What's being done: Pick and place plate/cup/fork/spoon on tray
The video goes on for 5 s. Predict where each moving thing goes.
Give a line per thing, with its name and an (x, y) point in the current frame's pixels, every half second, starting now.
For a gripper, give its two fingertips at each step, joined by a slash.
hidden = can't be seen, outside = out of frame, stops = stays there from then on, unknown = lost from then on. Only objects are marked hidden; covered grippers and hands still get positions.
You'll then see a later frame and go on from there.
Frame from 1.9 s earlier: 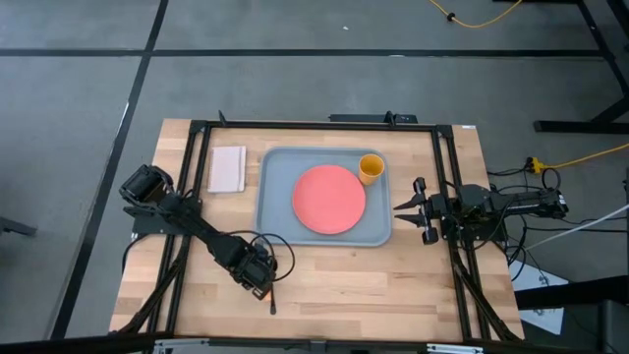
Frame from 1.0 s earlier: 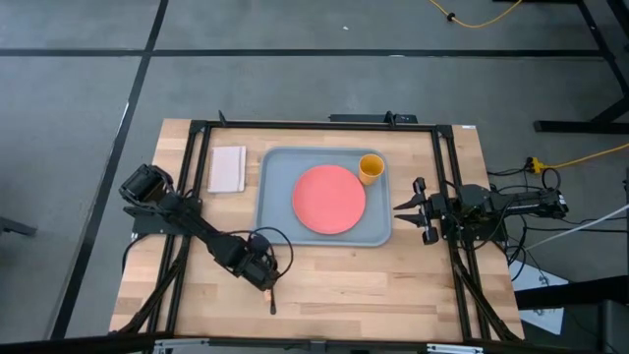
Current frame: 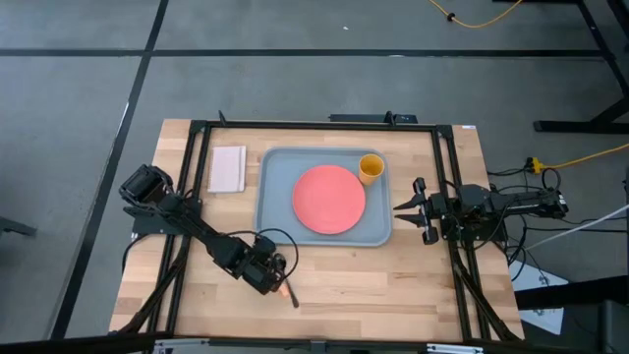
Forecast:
robot's left gripper: (272, 269)/(273, 270) (269, 282)/(271, 284) (272, 290)/(274, 291) (275, 286)/(276, 288) (285, 289)/(286, 291) (301, 313)/(301, 315) (295, 300)/(295, 301) (294, 288)/(294, 289) (300, 299)/(300, 300) (301, 290)/(302, 292) (290, 283)/(291, 285)

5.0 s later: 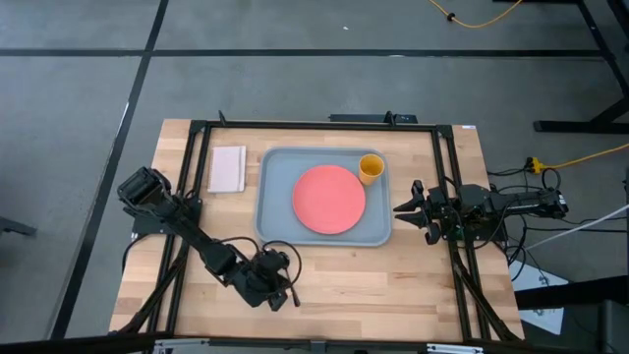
robot's left gripper: (290, 283)/(291, 285) (295, 263)/(298, 267) (296, 256)/(299, 260) (297, 258)/(300, 261) (292, 260)/(299, 264) (279, 275)/(288, 276) (277, 275)/(286, 273) (275, 283)/(284, 280) (275, 277)/(283, 273) (272, 278)/(281, 274) (271, 279)/(277, 276)

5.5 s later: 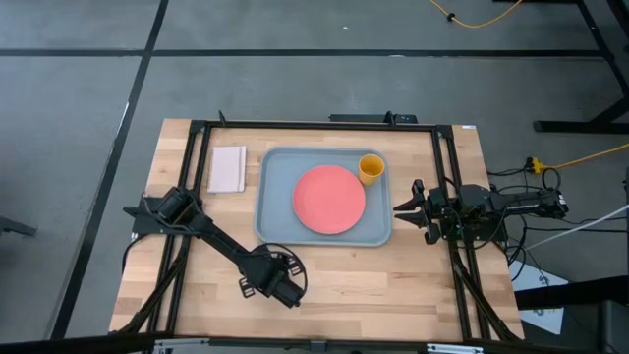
fork with orange handle: hidden (261, 265) (272, 224) (231, 233) (229, 235) hidden hidden hidden hidden hidden (269, 194)
robot's left gripper: (272, 280)/(274, 279) (261, 275)/(263, 274) (270, 232)/(273, 232) (274, 203)/(274, 203) (259, 230)/(263, 230) (231, 243)/(240, 240) (224, 239)/(232, 236) (227, 242)/(234, 238) (236, 237)/(237, 237) (249, 215)/(251, 215) (267, 202)/(269, 202)

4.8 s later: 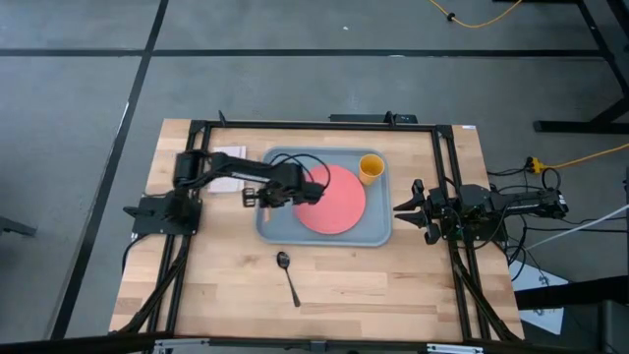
robot's left gripper: (263, 203)/(265, 202) (267, 205)/(269, 205) (269, 209)/(271, 209) (264, 212)/(269, 212) (266, 212)/(271, 212) (267, 200)/(272, 201) (268, 185)/(274, 186) (265, 188)/(270, 189) (269, 187)/(273, 188) (270, 188)/(270, 188) (266, 187)/(266, 187)

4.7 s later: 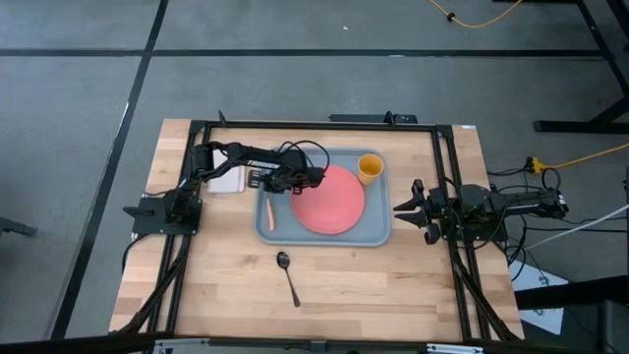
black spoon: (289, 279) (289, 279) (289, 279) (289, 279) (289, 279) (289, 279) (289, 279) (289, 279) (289, 279) (290, 278) (289, 265)
robot's left gripper: (266, 188)/(266, 188) (267, 187)/(269, 187) (268, 188)/(269, 188) (269, 188)/(273, 189) (281, 204)/(287, 204) (280, 259)/(286, 257) (286, 275)/(294, 272) (284, 279)/(291, 276) (287, 273)/(290, 272) (290, 272)/(290, 272) (289, 266)/(289, 266)

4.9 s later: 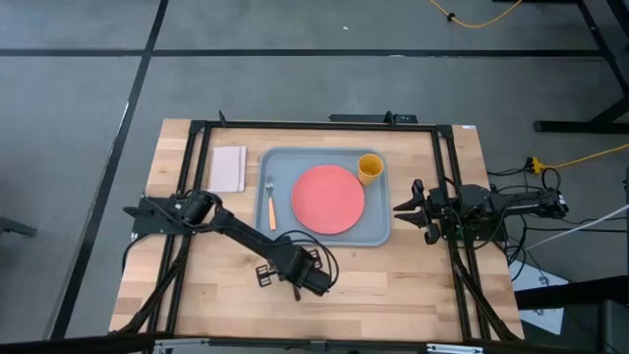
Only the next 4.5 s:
black spoon: (290, 272) (286, 235) (285, 214) (285, 206) stops
robot's left gripper: (290, 267)/(290, 267) (285, 234)/(285, 234) (282, 209)/(282, 209) (283, 201)/(283, 201) (281, 198)/(284, 198) (278, 198)/(282, 198) (303, 214)/(307, 217) (319, 229)/(319, 234) (299, 226)/(299, 231) (264, 218)/(263, 222)

